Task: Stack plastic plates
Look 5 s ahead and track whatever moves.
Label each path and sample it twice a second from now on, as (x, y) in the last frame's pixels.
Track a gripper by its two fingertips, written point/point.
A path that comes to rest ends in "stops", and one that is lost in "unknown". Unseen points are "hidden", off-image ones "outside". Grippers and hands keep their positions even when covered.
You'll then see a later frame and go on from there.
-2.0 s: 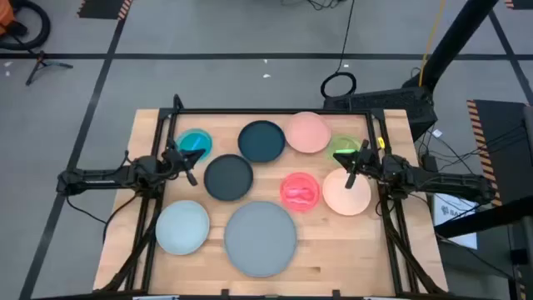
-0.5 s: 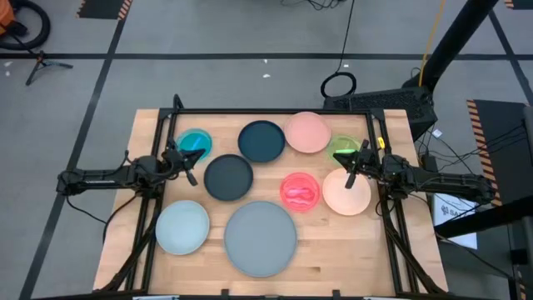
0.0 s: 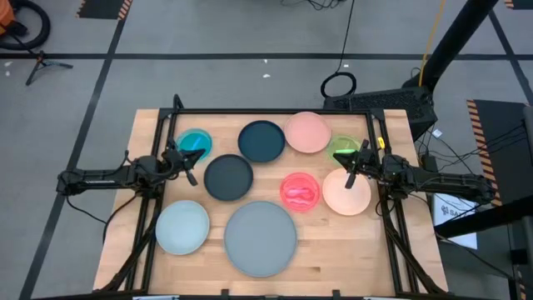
robot's left gripper: (206, 151)/(206, 151) (206, 151)/(206, 151) (202, 145)/(202, 145) (193, 136)/(193, 136) (188, 132)/(188, 132) stops
robot's right gripper: (333, 157)/(333, 156) (333, 157)/(333, 156) (333, 156)/(333, 155) (334, 153)/(334, 153) (319, 145)/(319, 145) (291, 136)/(291, 135) (272, 141)/(272, 140) (268, 153)/(270, 144) (267, 162)/(268, 153) (266, 160)/(267, 154) (266, 157)/(266, 156)

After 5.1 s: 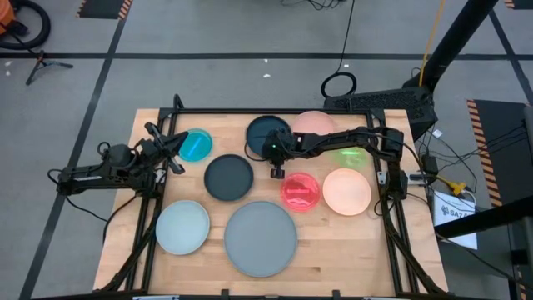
dark teal plate: (268, 136) (267, 136) (266, 167) (265, 199) (265, 218) (267, 220) (268, 221) (267, 225) (265, 229) stops
robot's left gripper: (189, 133)/(189, 133) (189, 133)/(189, 133) (189, 133)/(189, 133) (186, 131)/(186, 131) (189, 133)/(189, 133) (196, 141)/(196, 141) (206, 147)/(206, 147) (207, 148)/(207, 148) (221, 162)/(221, 162) (225, 155)/(225, 155) (230, 151)/(230, 153)
robot's right gripper: (266, 157)/(266, 157) (263, 154)/(263, 154) (262, 199)/(262, 199) (274, 234)/(274, 234) (273, 241)/(273, 240) (277, 237)/(276, 231) (284, 188)/(285, 185) (276, 202)/(276, 201) (290, 184)/(290, 184) (295, 158)/(295, 158) (298, 161)/(298, 161)

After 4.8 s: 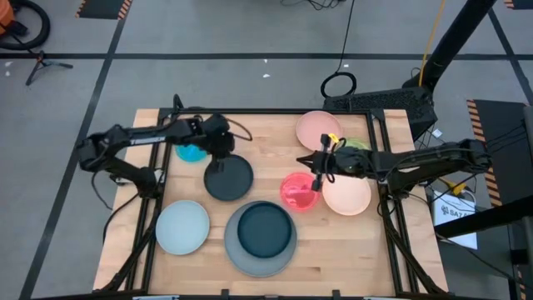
charcoal plate: (228, 178) (228, 178) (228, 178) (228, 174) (230, 175) (235, 172) (247, 199) (256, 220) (261, 225) (263, 224) (265, 228)
robot's left gripper: (230, 156)/(230, 156) (229, 147)/(230, 154) (229, 149)/(229, 158) (228, 155)/(228, 161) (228, 156)/(228, 157) (226, 146)/(226, 146) (240, 175)/(240, 175) (247, 196)/(247, 197) (251, 199)/(252, 201) (251, 198)/(252, 199) (251, 194)/(253, 200)

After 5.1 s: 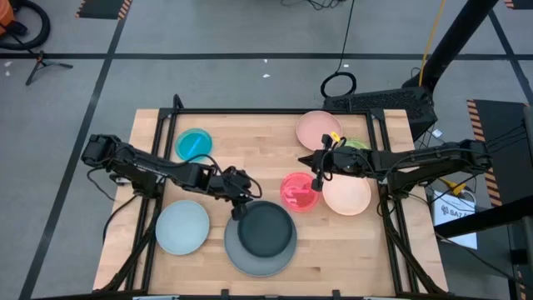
dusty pink plate: (319, 131) (319, 131) (319, 131) (319, 131) (319, 131) (320, 132) (318, 132) (293, 145) (281, 171) (274, 200) (268, 224)
robot's left gripper: (251, 193)/(253, 199) (250, 178)/(250, 186) (242, 161)/(242, 169) (223, 153)/(225, 161) stops
robot's right gripper: (298, 159)/(298, 159) (299, 157)/(299, 157) (287, 164)/(288, 164) (304, 145)/(304, 145) (299, 144)/(305, 141) (299, 144)/(304, 141) (299, 143)/(300, 142) (284, 157)/(285, 156) (273, 217)/(273, 216) (278, 237)/(278, 236) (281, 242)/(279, 236)

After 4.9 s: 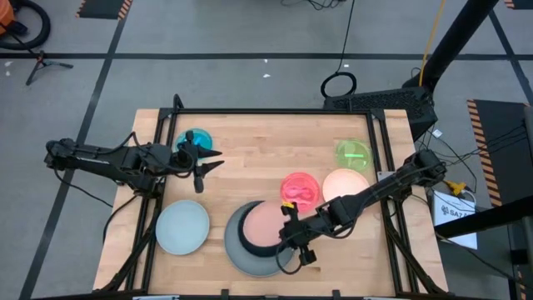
light blue plate: (182, 227) (182, 227) (182, 227) (182, 227) (182, 227) (186, 227) (195, 228) (205, 228) (223, 224) (245, 220) (258, 218)
robot's left gripper: (223, 154)/(224, 161) (221, 157)/(223, 164) (214, 175)/(217, 180) (202, 203)/(201, 210) (203, 205)/(202, 212) (203, 206)/(201, 213) (200, 211)/(200, 212) (205, 199)/(205, 199) (221, 193)/(221, 193) (238, 189)/(238, 190) (249, 191)/(249, 193)
robot's right gripper: (281, 242)/(279, 237) (288, 241)/(285, 232) (292, 233)/(290, 225) (291, 232)/(290, 224) (291, 232)/(289, 225) (290, 233)/(288, 225) (290, 233)/(288, 225) (291, 233)/(289, 225) (295, 229)/(294, 222) (299, 227)/(297, 219) (299, 227)/(297, 218)

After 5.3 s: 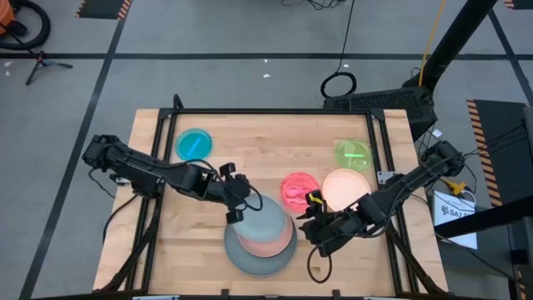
light blue plate: (259, 218) (264, 228) (264, 228) (264, 228) (258, 226) (246, 213) (243, 193) stops
large gray plate: (261, 238) (261, 238) (261, 238) (261, 238) (253, 234) (237, 218) (235, 198) stops
robot's left gripper: (248, 193)/(249, 195) (246, 191)/(247, 202) (229, 218)/(228, 223) (233, 216)/(233, 218) (237, 214)/(236, 216) (232, 187)/(232, 189) (226, 159)/(226, 161) (231, 158)/(232, 160) stops
robot's right gripper: (299, 227)/(297, 218) (299, 226)/(297, 218) (300, 226)/(298, 217) (298, 227)/(297, 218) (298, 226)/(296, 218) (297, 223)/(296, 215) (295, 211)/(296, 203) (325, 206)/(329, 200) (336, 208)/(341, 203) (336, 205)/(340, 200) (327, 209)/(332, 204)

